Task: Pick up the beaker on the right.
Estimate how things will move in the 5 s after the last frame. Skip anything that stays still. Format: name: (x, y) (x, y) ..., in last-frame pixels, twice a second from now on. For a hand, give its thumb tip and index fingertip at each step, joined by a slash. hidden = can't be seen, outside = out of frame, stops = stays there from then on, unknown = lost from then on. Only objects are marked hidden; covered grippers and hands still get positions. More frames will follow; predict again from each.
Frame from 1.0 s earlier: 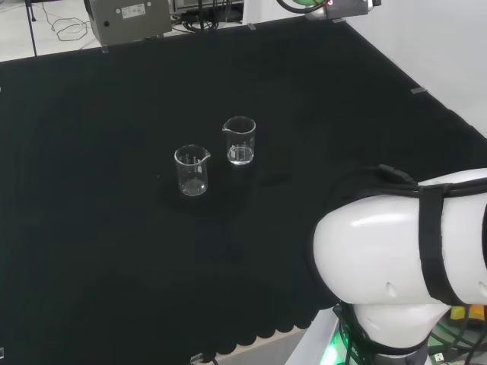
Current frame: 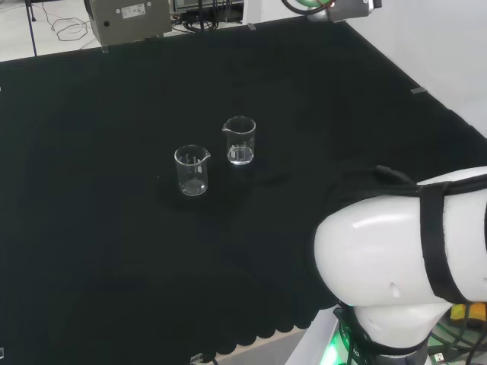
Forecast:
robot hand: outside outside (255, 27)/(266, 0) (256, 48)/(264, 19) (256, 75)/(262, 44) (257, 101)/(259, 68) (253, 119)/(251, 86) (251, 127)/(247, 95) (251, 132)/(244, 99) (248, 136)/(241, 103) (244, 140)/(237, 107)

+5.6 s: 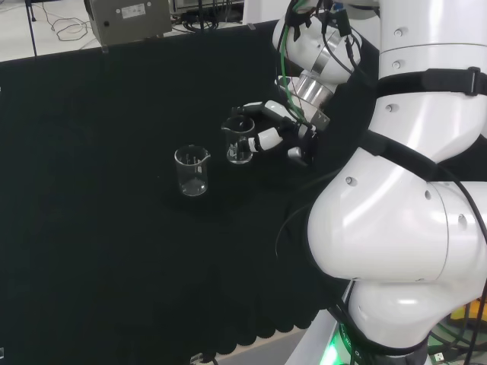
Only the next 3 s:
glass beaker with clear liquid: (239, 140) (239, 140) (239, 140) (239, 140) (242, 133) (245, 127) (247, 123)
robot hand: (240, 144)/(233, 112) (238, 147)/(230, 113) (237, 148)/(228, 114) (237, 147)/(229, 116) (238, 141)/(234, 110) (238, 136)/(239, 104) (239, 132)/(242, 100)

